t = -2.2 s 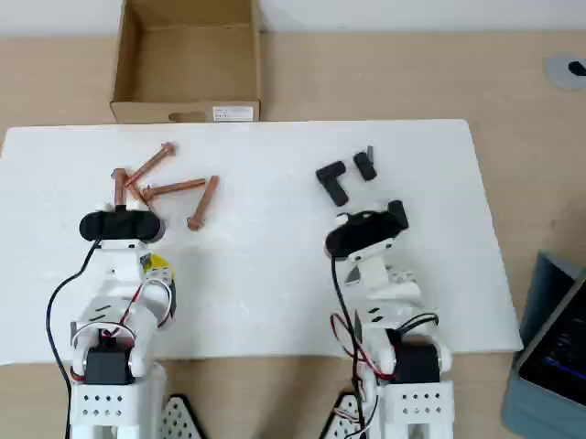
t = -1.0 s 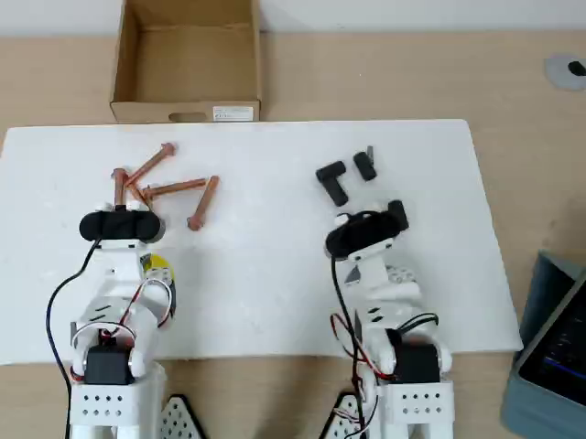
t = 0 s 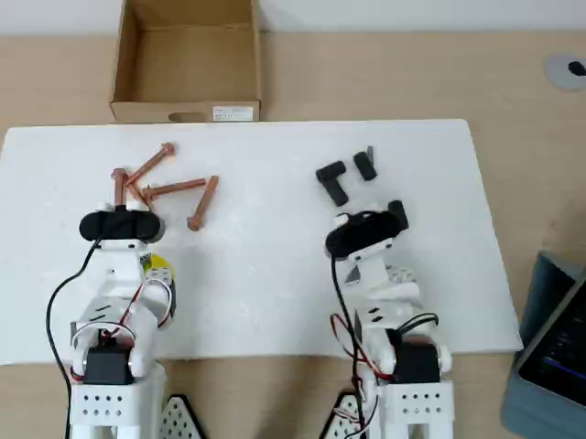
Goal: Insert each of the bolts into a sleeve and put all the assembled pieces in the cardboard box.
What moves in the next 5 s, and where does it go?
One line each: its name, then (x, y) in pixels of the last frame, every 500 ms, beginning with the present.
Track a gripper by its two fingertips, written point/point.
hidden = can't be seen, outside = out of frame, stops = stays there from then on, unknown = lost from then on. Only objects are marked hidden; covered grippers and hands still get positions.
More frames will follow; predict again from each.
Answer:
left gripper: (142, 254)/(150, 253) (141, 252)/(150, 252) (136, 244)/(146, 243) (124, 234)/(135, 233) (119, 232)/(133, 232) (110, 233)/(122, 233) (101, 233)/(112, 234) stops
right gripper: (356, 262)/(365, 259) (357, 262)/(366, 259) (360, 259)/(370, 257) (376, 241)/(387, 239) (408, 196)/(419, 195) (407, 195)/(423, 194) (405, 194)/(427, 193) (394, 201)/(423, 198) (382, 213)/(414, 209) (386, 214)/(417, 211) (389, 215)/(416, 213)

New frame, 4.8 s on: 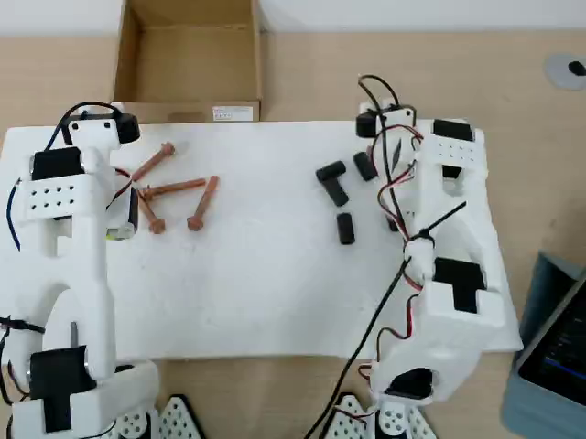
left gripper: (101, 233)/(112, 234) (101, 233)/(112, 234) (101, 233)/(112, 234) (100, 240)/(112, 241) (99, 247)/(112, 248) (97, 228)/(115, 226) (96, 210)/(119, 204) (97, 197)/(123, 189) (101, 194)/(127, 186) (102, 193)/(120, 189) (101, 192)/(115, 189)
right gripper: (388, 215)/(419, 212) (390, 216)/(411, 213) (387, 218)/(407, 215) (396, 207)/(415, 204) (404, 196)/(424, 193) (408, 211)/(429, 209) (413, 227)/(433, 225) (415, 237)/(435, 236) stops

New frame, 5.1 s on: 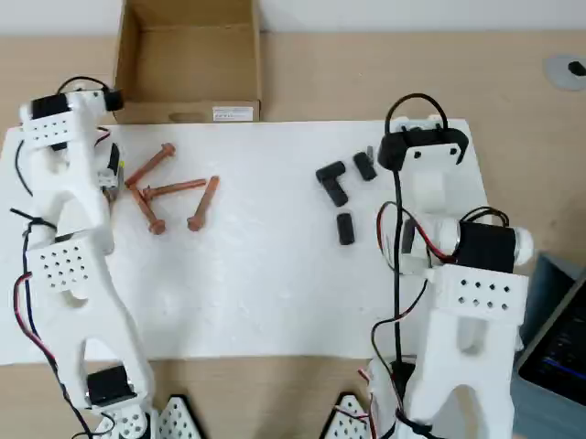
copper bolt: (108, 197) (117, 174) (126, 152) (149, 220) (154, 236) (157, 221) (176, 216) (218, 223) (227, 228) (227, 230) (243, 254)
black sleeve: hidden hidden (419, 232) (420, 239) hidden hidden (277, 255) (259, 267) stops
left gripper: (101, 192)/(114, 189) (111, 165)/(125, 163) (121, 137)/(135, 137) (143, 207)/(159, 209) (146, 220)/(162, 222) (146, 208)/(161, 204) (162, 210)/(179, 205) (202, 216)/(220, 210) (210, 221)/(228, 215) (210, 222)/(228, 217) (226, 247)/(244, 243)
right gripper: (412, 240)/(432, 239) (411, 238)/(432, 236) (410, 235)/(431, 233) (410, 241)/(431, 238) (402, 236)/(423, 233) (338, 241)/(357, 234) (271, 264)/(287, 252) (253, 277)/(269, 263) stops

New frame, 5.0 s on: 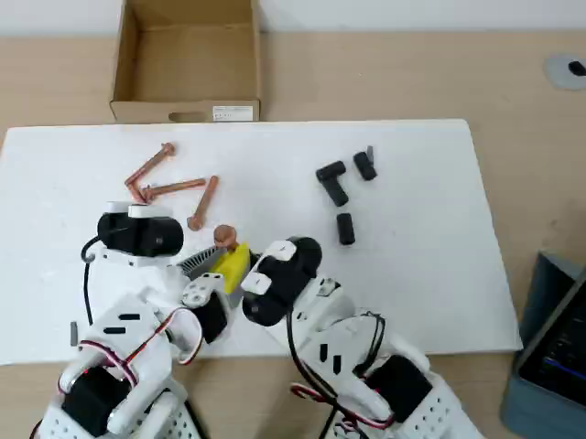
copper bolt: (243, 254) (251, 259) (256, 266) (290, 252) hidden hidden hidden hidden hidden hidden (230, 98)
black sleeve: (255, 267) (255, 265) (255, 265) (288, 248) hidden hidden hidden hidden hidden hidden (231, 99)
left gripper: (226, 247)/(244, 243) (225, 243)/(252, 243) (196, 232)/(228, 233) (129, 230)/(144, 228) (118, 238)/(129, 237) (124, 249)/(134, 248) (129, 258)/(138, 257) stops
right gripper: (249, 276)/(265, 262) (249, 275)/(265, 262) (249, 275)/(265, 262) (280, 256)/(298, 246) (277, 203)/(295, 194) (263, 142)/(282, 133) (245, 88)/(264, 80) (210, 62)/(227, 53) (211, 81)/(227, 71) (207, 73)/(236, 57) (234, 73)/(262, 57)

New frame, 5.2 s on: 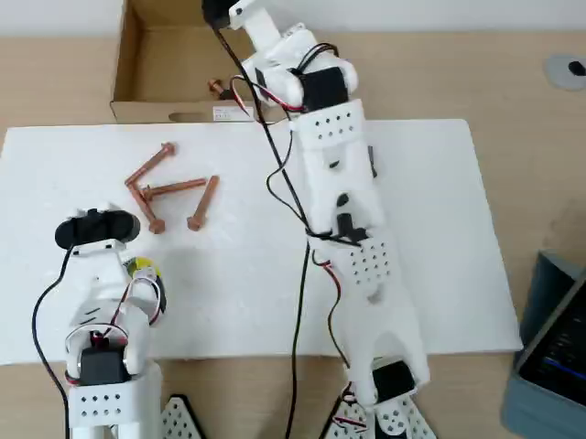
left gripper: (129, 258)/(138, 257) (129, 258)/(138, 257) (129, 258)/(138, 257) (129, 258)/(138, 257) (129, 258)/(138, 257) (129, 258)/(138, 257) (129, 258)/(138, 257) (129, 258)/(138, 257) (127, 256)/(136, 254) (117, 240)/(127, 238) (110, 202)/(121, 200)
right gripper: (245, 73)/(272, 58) (267, 95)/(294, 81) (292, 132)/(320, 121) (313, 170)/(342, 160) (318, 190)/(346, 179) (322, 195)/(346, 184) (326, 196)/(344, 187) (331, 184)/(349, 176) (359, 196)/(379, 191) (385, 233)/(406, 230) (396, 257)/(416, 255)

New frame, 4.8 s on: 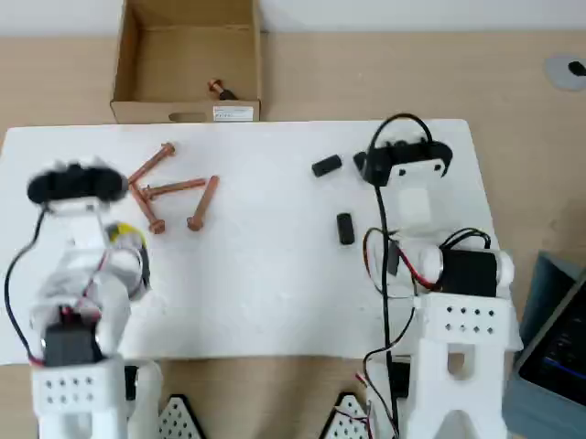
copper bolt: (150, 164) (150, 164) (150, 164) (150, 164) (150, 164) (150, 165) (150, 166) hidden hidden hidden (109, 240)
copper bolt: (146, 209) (146, 209) (146, 209) (146, 209) (146, 209) (147, 209) (149, 213) (154, 225) (157, 231) stops
black sleeve: hidden hidden hidden hidden hidden hidden hidden hidden (408, 221) (411, 234) (415, 246)
left gripper: (108, 225)/(119, 223) (112, 166)/(124, 166) (120, 157)/(136, 160) (128, 147)/(148, 154) (137, 142)/(161, 153) (145, 148)/(165, 160) (146, 149)/(161, 157) (137, 131)/(150, 138) (126, 136)/(140, 141) (115, 175)/(131, 177) (104, 214)/(122, 213)
right gripper: (396, 256)/(416, 254) (396, 258)/(417, 256) (395, 260)/(415, 258) (393, 261)/(413, 260) (390, 267)/(410, 266) (390, 268)/(410, 267) (392, 258)/(412, 257) (395, 233)/(416, 231) (399, 224)/(420, 221) (402, 236)/(423, 233) (405, 249)/(427, 245)

